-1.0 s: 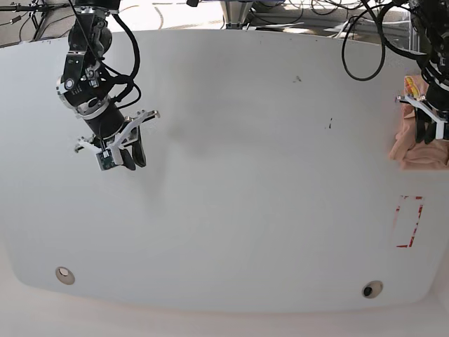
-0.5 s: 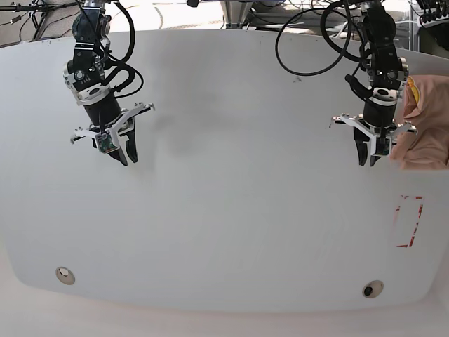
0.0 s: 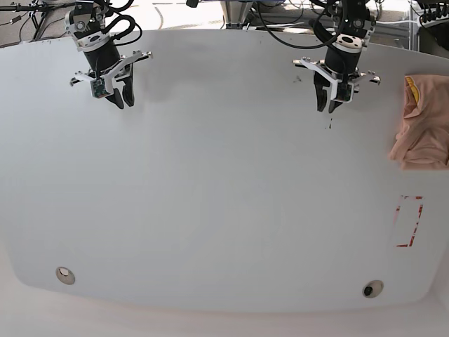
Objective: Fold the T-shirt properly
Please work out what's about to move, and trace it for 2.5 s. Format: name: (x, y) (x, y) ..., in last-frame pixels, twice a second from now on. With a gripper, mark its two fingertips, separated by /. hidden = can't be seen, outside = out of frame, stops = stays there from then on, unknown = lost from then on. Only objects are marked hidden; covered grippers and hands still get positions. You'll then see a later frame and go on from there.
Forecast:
robot's left gripper: (329, 109)/(322, 108) (318, 16)/(311, 15) outside outside outside (327, 13)/(321, 13)
robot's right gripper: (130, 104)/(122, 106) (133, 34)/(126, 36) outside outside outside (181, 0)/(176, 0)

